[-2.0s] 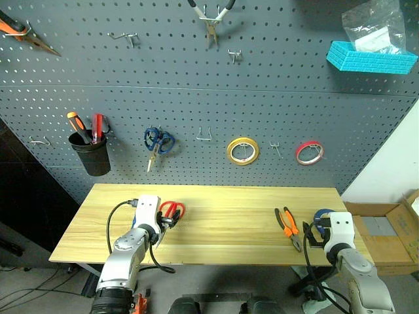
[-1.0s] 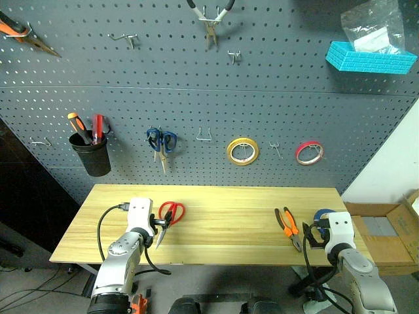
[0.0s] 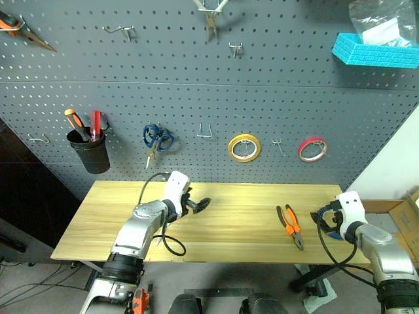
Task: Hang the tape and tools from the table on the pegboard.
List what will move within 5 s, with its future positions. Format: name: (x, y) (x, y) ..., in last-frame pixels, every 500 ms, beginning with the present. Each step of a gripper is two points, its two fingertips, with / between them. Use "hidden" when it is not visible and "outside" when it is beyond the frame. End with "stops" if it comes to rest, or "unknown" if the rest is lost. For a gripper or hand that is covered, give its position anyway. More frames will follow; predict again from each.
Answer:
blue tape roll: (332, 222) (336, 211) (340, 203) (339, 203) (344, 203) (322, 177) (289, 162) (286, 158) (288, 160) (283, 152) (267, 152)
orange and black pliers: (290, 226) (293, 216) (296, 208) (296, 208) (297, 208) (289, 214) (287, 220) stops
red-handled scissors: (169, 218) hidden (165, 199) (165, 198) (165, 199) hidden (165, 217) stops
blue screwdriver: hidden (132, 214) (130, 207) (129, 206) (129, 208) (128, 217) hidden hidden hidden hidden hidden
left gripper: (187, 189)/(210, 200) (237, 182)/(252, 202) (265, 183)/(278, 206) (262, 186)/(274, 208) (257, 184)/(269, 207) (244, 175)/(262, 191) (229, 165)/(247, 177) (226, 162)/(245, 174) (227, 162)/(246, 173) stops
right gripper: (311, 213)/(336, 207) (312, 214)/(332, 199) (316, 209)/(332, 195) (323, 208)/(332, 202) (328, 213)/(334, 208) (305, 194)/(310, 187) (279, 182)/(282, 174) (278, 178)/(281, 169) (282, 180)/(284, 172) (277, 171)/(280, 163) (277, 183)/(285, 162)

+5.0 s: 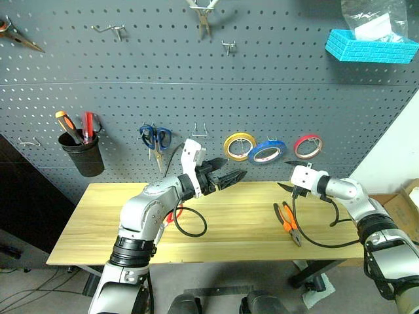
blue tape roll: (267, 152) (269, 151) (290, 143) (292, 137) (288, 136) (289, 136) (293, 143) (300, 153) (307, 163) (302, 160) (298, 159)
orange and black pliers: (287, 222) (283, 217) (295, 214) (296, 209) (297, 208) (300, 213) (264, 175) (226, 131) (189, 87) (212, 87) (220, 101)
red-handled scissors: (167, 219) (162, 217) (166, 205) (165, 200) (165, 199) (166, 199) (169, 202) (176, 205) (184, 208) (181, 209) (180, 209)
blue screwdriver: hidden (126, 225) (132, 214) (129, 209) (130, 207) (130, 207) (134, 210) (143, 210) (152, 211) (148, 212) hidden
left gripper: (228, 160)/(247, 171) (223, 196)/(240, 213) (218, 211)/(234, 233) (215, 212)/(232, 234) (217, 213)/(233, 234) (218, 203)/(234, 224) (194, 182)/(215, 197) (169, 160)/(196, 169) (145, 137)/(176, 141) (169, 133)/(197, 141) (180, 139)/(206, 149)
right gripper: (277, 183)/(285, 162) (291, 207)/(310, 196) (281, 200)/(305, 190) (282, 201)/(304, 196) (289, 201)/(300, 198) (292, 207)/(302, 203) (254, 171)/(266, 163) (214, 128)/(229, 115) (174, 85)/(192, 67) (200, 85)/(218, 76) (210, 100)/(227, 93)

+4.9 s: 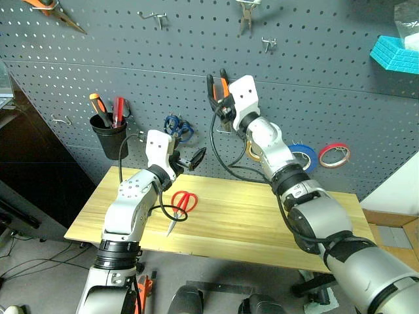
blue tape roll: (299, 160) (297, 159) (295, 158) (289, 156) (288, 143) (287, 138) (288, 136) (291, 136) (289, 142) (284, 151) (280, 157)
orange and black pliers: (220, 99) (219, 108) (219, 117) (213, 118) (207, 102) (203, 96) (201, 93) (201, 92) (203, 100) (204, 113) (207, 121)
red-handled scissors: (181, 209) (179, 210) (178, 212) (175, 210) (169, 203) (167, 200) (163, 200) (162, 200) (157, 184) (146, 164) (146, 149)
blue screwdriver: hidden hidden hidden (139, 218) (134, 210) (132, 208) (130, 207) (130, 207) hidden hidden hidden
left gripper: (179, 138)/(206, 148) (181, 143)/(207, 153) (182, 149)/(209, 157) (167, 177)/(196, 181) (141, 209)/(174, 214) (139, 212)/(169, 216) (150, 212)/(161, 214) (157, 211)/(162, 212) (154, 196)/(159, 196) (147, 181)/(153, 182) (148, 167)/(154, 167)
right gripper: (209, 96)/(225, 90) (217, 114)/(237, 105) (225, 131)/(250, 120) (220, 166)/(247, 150) (230, 211)/(240, 183) (232, 220)/(239, 189) (232, 219)/(238, 187) (234, 216)/(239, 184) (237, 203)/(246, 171) (239, 181)/(255, 152) (234, 164)/(253, 137)

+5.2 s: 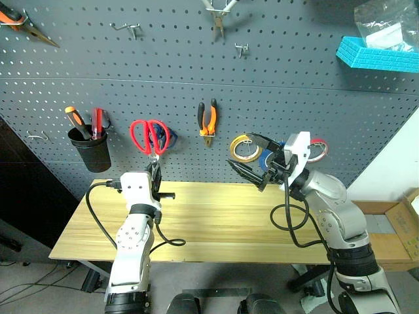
blue tape roll: (278, 158) (278, 158) (278, 158) (282, 152) (288, 142) (295, 134) (299, 133) (298, 138) (289, 152) (295, 156) (295, 155)
orange and black pliers: (208, 122) (207, 122) (207, 122) (208, 114) (207, 101) (205, 88) (207, 85) (209, 90) (214, 112) (220, 116) (219, 115)
red-handled scissors: (152, 145) (162, 150) (155, 144) (156, 137) (150, 127) (142, 117) (145, 115) (150, 118) (163, 134) (171, 136) (168, 135)
blue screwdriver: hidden hidden hidden hidden (133, 210) (131, 203) (136, 197) (135, 187) (114, 155) (86, 84) (89, 88)
left gripper: (153, 162)/(158, 162) (162, 169)/(166, 169) (147, 171)/(179, 172) (124, 186)/(158, 187) (109, 201)/(144, 203) (119, 201)/(145, 203) (132, 193)/(143, 194) (133, 184)/(139, 184) (112, 159)/(118, 159) (86, 92)/(92, 92) (88, 94)/(94, 94)
right gripper: (228, 160)/(246, 134) (228, 157)/(246, 132) (230, 161)/(248, 136) (203, 180)/(220, 151) (187, 200)/(201, 169) (193, 209)/(205, 179) (201, 206)/(213, 176) (210, 193)/(224, 165) (206, 166)/(227, 141) (196, 139)/(217, 114) (199, 141)/(221, 117)

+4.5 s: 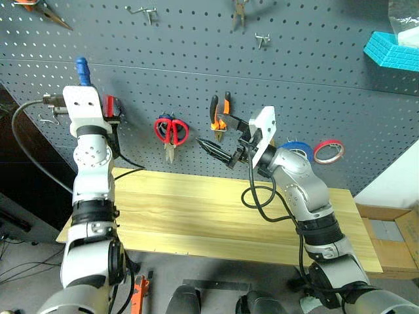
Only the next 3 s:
blue tape roll: (295, 156) (295, 155) (295, 154) (298, 151) (297, 153) (282, 155) (276, 156)
orange and black pliers: (220, 116) (219, 115) (219, 113) (219, 110) (220, 112) (208, 119) (203, 122)
red-handled scissors: (171, 136) (168, 135) (166, 134) (167, 132) (170, 133) (159, 141) (155, 144)
blue screwdriver: (86, 84) (89, 88) (93, 96) (105, 120) (109, 123) (101, 133) (97, 137)
left gripper: (86, 92)/(92, 92) (88, 94)/(94, 94) (87, 99)/(98, 98) (78, 108)/(115, 106) (100, 115)/(143, 113) (141, 152)/(176, 153) (155, 168)/(187, 170)
right gripper: (196, 139)/(217, 114) (199, 141)/(221, 117) (203, 143)/(225, 120) (214, 145)/(236, 123) (241, 149)/(266, 130) (276, 163)/(308, 157) (289, 168)/(323, 167)

